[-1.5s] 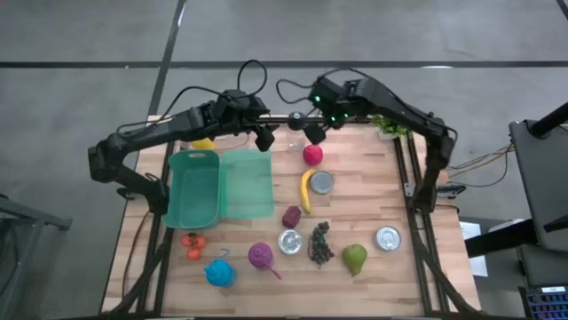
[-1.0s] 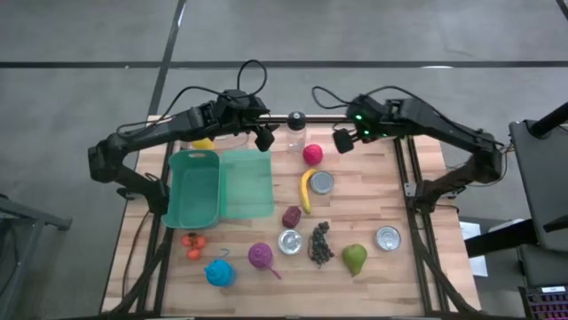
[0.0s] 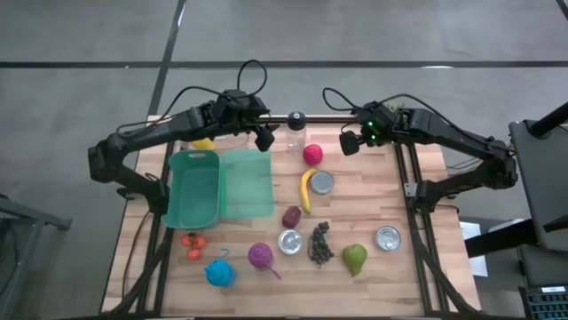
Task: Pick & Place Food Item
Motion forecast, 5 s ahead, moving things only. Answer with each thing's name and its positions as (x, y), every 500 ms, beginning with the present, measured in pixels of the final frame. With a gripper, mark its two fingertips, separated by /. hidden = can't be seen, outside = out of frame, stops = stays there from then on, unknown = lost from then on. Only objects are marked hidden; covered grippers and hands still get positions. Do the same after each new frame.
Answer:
robot's left gripper: (270, 111)/(279, 125) (270, 111)/(279, 125) (270, 111)/(279, 125) (270, 111)/(279, 125) (270, 111)/(279, 125) (270, 111)/(279, 125) (270, 109)/(279, 123) (269, 105)/(279, 119) (280, 109)/(289, 124) (288, 104)/(298, 124) (288, 102)/(298, 123)
robot's right gripper: (341, 140)/(360, 133) (337, 141)/(356, 134) (331, 146)/(349, 139) stops

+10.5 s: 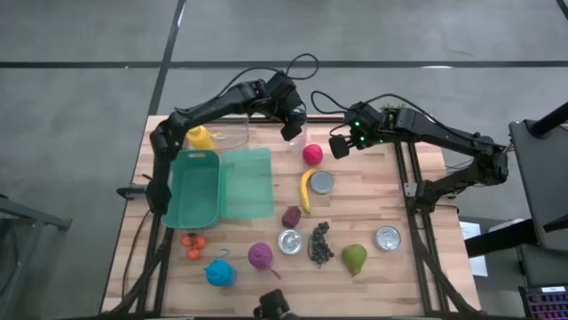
clear bottle with black cap: (297, 130) (285, 112) (268, 113) (251, 114) (233, 116) (222, 117) (211, 118) (209, 119) stops
robot's left gripper: (291, 111)/(298, 125) (273, 93)/(283, 108) (231, 90)/(246, 102) (222, 98)/(238, 108) (222, 97)/(238, 105) (215, 96)/(231, 103) (196, 101)/(212, 104) (191, 102)/(207, 105) (192, 103)/(208, 107) stops

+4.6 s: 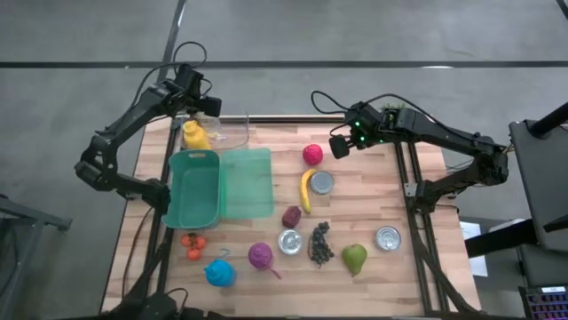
robot's left gripper: (194, 105)/(210, 108) (194, 107)/(210, 110) (191, 107)/(212, 111) (196, 96)/(217, 101) (218, 111)/(236, 126) (230, 162)/(245, 181) (244, 192)/(254, 215) (259, 218)/(264, 244) (259, 228)/(267, 256) (254, 232)/(264, 259) (251, 232)/(261, 259)

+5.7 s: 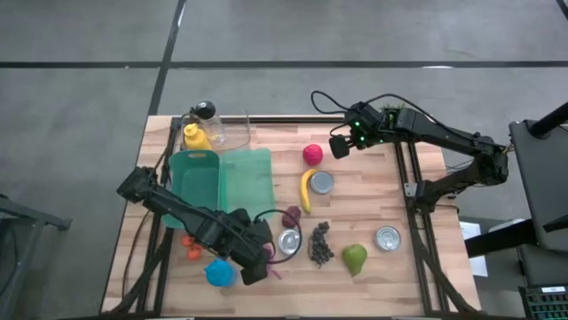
purple bottle: (261, 256) (261, 256) (261, 256) (261, 256) (261, 256) (261, 256) (261, 256) (260, 255) (258, 248) (255, 239) (251, 217)
robot's left gripper: (254, 234)/(264, 261) (254, 238)/(263, 265) (254, 238)/(262, 264) (254, 238)/(263, 264) (254, 238)/(263, 264) (254, 238)/(263, 264) (255, 242)/(261, 260) (255, 243)/(260, 257) (254, 242)/(259, 257) (249, 235)/(254, 249) (238, 202)/(245, 216)

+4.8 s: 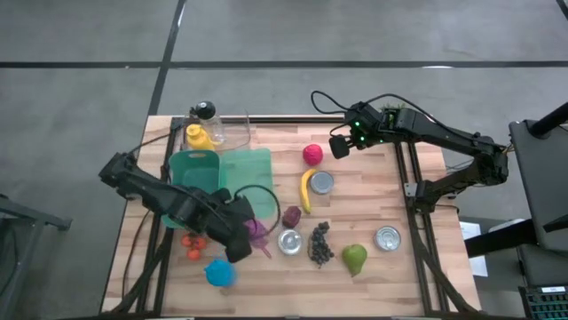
purple bottle: (254, 234) (247, 194) (241, 150) (236, 123) (234, 116) (234, 114) (234, 116) (234, 117) (234, 120) stops
robot's left gripper: (243, 218)/(249, 232) (230, 181)/(238, 193) (223, 137)/(233, 146) (218, 111)/(230, 118) (224, 104)/(234, 111) (223, 100)/(233, 108) (223, 101)/(233, 107) (224, 102)/(234, 108) (224, 106)/(234, 112) stops

